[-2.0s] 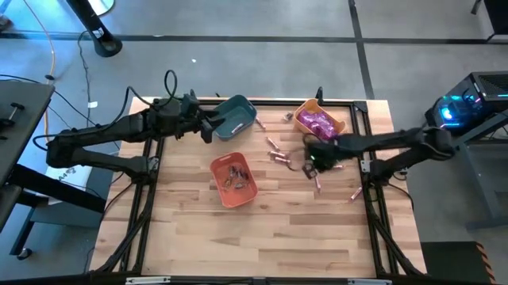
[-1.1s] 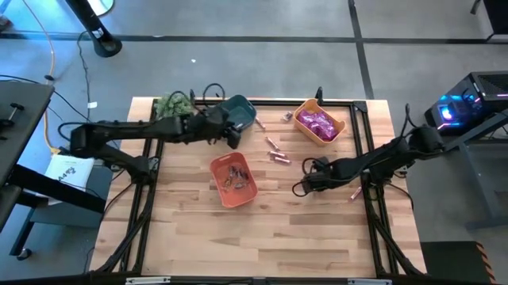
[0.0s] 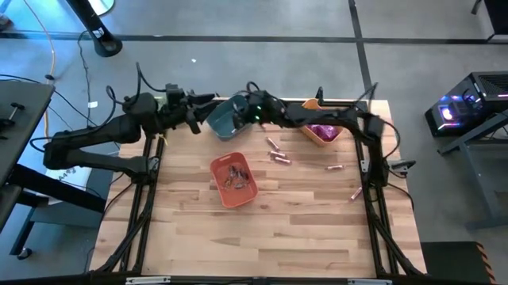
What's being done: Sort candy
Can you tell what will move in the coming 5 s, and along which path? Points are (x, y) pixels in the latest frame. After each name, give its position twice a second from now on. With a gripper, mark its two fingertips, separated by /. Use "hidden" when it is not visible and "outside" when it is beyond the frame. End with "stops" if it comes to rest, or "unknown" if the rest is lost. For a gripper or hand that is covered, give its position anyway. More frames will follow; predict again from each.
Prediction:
pink candy roll: (272, 143) (272, 143) (272, 143) (272, 143) hidden hidden (228, 123) stops
pink candy roll: (260, 123) (260, 123) (260, 123) (260, 123) (260, 123) (260, 123) (260, 123) (260, 123) (260, 122) (260, 128) (241, 126)
robot's right gripper: (236, 113)/(237, 113) (234, 111)/(241, 107) (265, 139)/(272, 133) (272, 147)/(277, 143) (256, 127)/(257, 126) (232, 105)/(237, 102) (254, 113)/(264, 108) (260, 126)/(266, 121) (260, 130)/(267, 127) (265, 135)/(266, 134) (245, 124)/(246, 124)

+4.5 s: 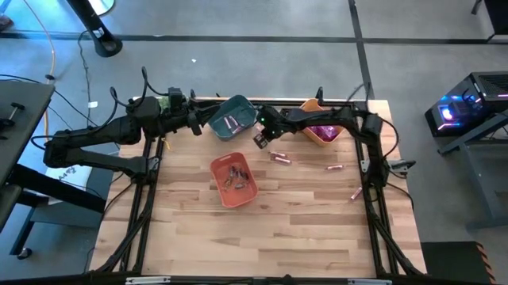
teal bin: (232, 118) (232, 118) (232, 118) (234, 119) (243, 121) (252, 122) (258, 124) (264, 125) (268, 127) stops
pink candy roll: (233, 121) (233, 121) (234, 121) (234, 121) (245, 124) (257, 126) (266, 127) (275, 127) (282, 127) (282, 127) hidden
pink candy roll: (228, 123) (230, 122) (232, 122) (233, 123) (243, 125) (254, 127) (261, 128) (266, 129) (271, 130) stops
pink candy roll: (260, 128) (241, 126) (225, 124) (225, 125) (236, 130) (248, 134) (254, 136) (258, 137) stops
pink candy roll: (283, 161) (283, 161) (283, 161) (283, 161) (283, 161) (283, 161) (283, 161) (283, 161) (283, 161) (281, 156) (275, 138)
robot's left gripper: (216, 102)/(220, 106) (216, 102)/(220, 106) (216, 103)/(220, 107) (224, 109)/(228, 113) stops
robot's right gripper: (265, 135)/(266, 134) (245, 124)/(246, 124) (238, 114)/(245, 114) (252, 117)/(256, 117) (256, 123)/(261, 123) (268, 127)/(273, 126) (286, 135)/(291, 132) (284, 158)/(287, 154) (286, 164)/(288, 159) (286, 166)/(287, 165) (270, 133)/(270, 133)

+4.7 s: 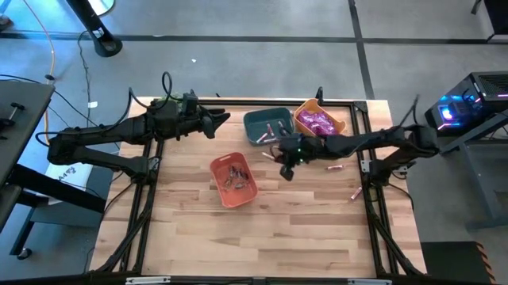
pink candy roll: (282, 127) hidden hidden (282, 127) (285, 128) hidden hidden (286, 136) (286, 136) hidden (286, 136)
pink candy roll: (271, 130) (271, 130) (271, 130) (274, 127) (279, 128) hidden hidden (282, 136) (282, 136) hidden (282, 136)
pink candy roll: (269, 156) (278, 149) (280, 148) hidden hidden hidden (270, 129) (263, 128) stops
pink candy roll: (279, 152) (273, 129) (272, 126) (271, 126) (275, 128) (273, 132) stops
pink candy roll: (334, 167) (334, 167) (334, 167) (334, 167) (334, 167) (334, 167) (334, 167) hidden hidden hidden (271, 137)
robot's right gripper: (276, 161)/(276, 160) (273, 131)/(276, 128) (276, 150)/(280, 142) (280, 157)/(283, 148) (281, 166)/(281, 164) (279, 154)/(279, 154) (279, 134)/(285, 128) (321, 166)/(328, 156) (335, 175)/(340, 169) (298, 159)/(298, 159) (273, 122)/(277, 119)

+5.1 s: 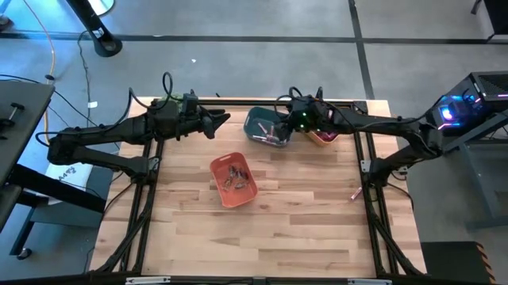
teal bin: (269, 127) (269, 127) (269, 127) (269, 127) (269, 127) (269, 127) (269, 127) (269, 127) (269, 127) (268, 129) (263, 137)
pink candy roll: (286, 136) (286, 136) (286, 136) (286, 136) (286, 136) (286, 136) (286, 136) (286, 136) (286, 136) (284, 139) (279, 148)
pink candy roll: (282, 136) (282, 136) (282, 136) (282, 136) (282, 136) (282, 136) (282, 136) (282, 136) (282, 136) (281, 138) (275, 146)
pink candy roll: (260, 138) (260, 138) (260, 138) (260, 138) (260, 138) (260, 138) (260, 138) (260, 138) (260, 138) (258, 139) (253, 146)
pink candy roll: (262, 127) (262, 127) (262, 127) (262, 127) (262, 127) (262, 127) (262, 127) (262, 127) (262, 127) (261, 130) (256, 137)
pink candy roll: (272, 132) (272, 132) (272, 132) (272, 132) (272, 132) (272, 132) (272, 133) (270, 134) (268, 135) (267, 136) (261, 144)
pink candy roll: (271, 137) (268, 136) (268, 136) (268, 136) (268, 136) (268, 136) (267, 136) (266, 136) (266, 135) (264, 137) (259, 145)
pink candy roll: (356, 194) (356, 194) (356, 194) (356, 194) hidden hidden hidden hidden (267, 132) (266, 134) (263, 140)
robot's left gripper: (225, 111)/(230, 115) (225, 113)/(230, 117) (229, 119)/(234, 123) (232, 123)/(237, 127) (233, 125)/(237, 130) (233, 126)/(237, 131) (233, 124)/(238, 129) stops
robot's right gripper: (275, 122)/(281, 118) (322, 176)/(329, 171) (347, 193)/(355, 189) (339, 200)/(349, 199) (349, 194)/(359, 197) (349, 192)/(350, 192) (308, 174)/(308, 174) (282, 127)/(285, 127) (280, 110)/(287, 111) (281, 105)/(282, 105) (267, 124)/(267, 124)

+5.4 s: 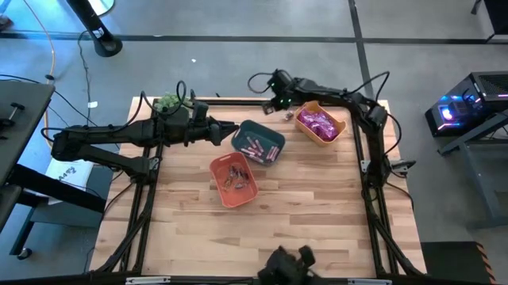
red bin of small candies: (233, 180) (233, 180) (233, 180) (233, 180) (233, 180) (233, 180) (233, 180) (233, 180) (233, 180) (230, 179) (221, 175)
small silver-wrapped candy: (288, 116) (288, 116) (288, 116) hidden hidden hidden hidden hidden hidden (233, 175) (225, 171)
robot's left gripper: (234, 124)/(238, 127) (234, 124)/(238, 127) (234, 124)/(238, 127) (234, 127)/(238, 129) (238, 124)/(240, 127) (236, 136)/(238, 142) (231, 125)/(231, 131) (215, 131)/(217, 138) (215, 189)/(216, 190) (198, 197)/(198, 197) (197, 195)/(197, 195)
robot's right gripper: (275, 107)/(276, 107) (284, 112)/(291, 109) (285, 117)/(292, 113) (288, 121)/(295, 118) (284, 116)/(287, 114) (257, 148)/(258, 144) (232, 185)/(233, 179) (236, 179)/(239, 170) (264, 181)/(264, 180) (257, 190)/(257, 190) (235, 180)/(235, 180)

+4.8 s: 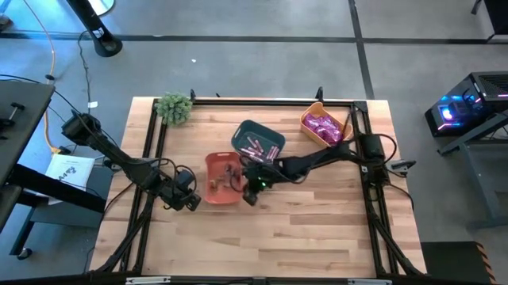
teal bin: (258, 142) (258, 142) (258, 142) (260, 154) (256, 169) stops
orange bin of purple candies: (326, 127) (326, 127) (326, 127) (326, 127) (326, 127) (326, 127) (326, 127) (326, 127) (326, 127) (325, 128) (310, 158)
pink candy roll: (275, 154) hidden hidden hidden (260, 192) stops
pink candy roll: (271, 153) hidden hidden hidden (259, 188) stops
pink candy roll: (248, 152) (248, 152) (248, 152) hidden hidden (245, 180) stops
pink candy roll: (252, 142) (252, 142) (252, 142) hidden hidden (247, 169) stops
pink candy roll: (256, 151) hidden (256, 151) hidden hidden (258, 174) stops
pink candy roll: (254, 150) hidden (254, 150) hidden hidden (251, 173) stops
pink candy roll: (260, 146) hidden hidden hidden hidden (258, 166) stops
robot's left gripper: (196, 197)/(196, 197) (198, 192)/(198, 192) (199, 190)/(199, 190) (199, 190)/(199, 190) stops
robot's right gripper: (243, 190)/(243, 190) (251, 165)/(251, 165) (272, 156)/(272, 156) (261, 178)/(261, 178) (238, 189)/(238, 189) (260, 169)/(260, 169) (279, 180)/(279, 180) (275, 184)/(275, 184) (318, 141)/(318, 141) (333, 152)/(334, 152) (295, 174)/(295, 174)

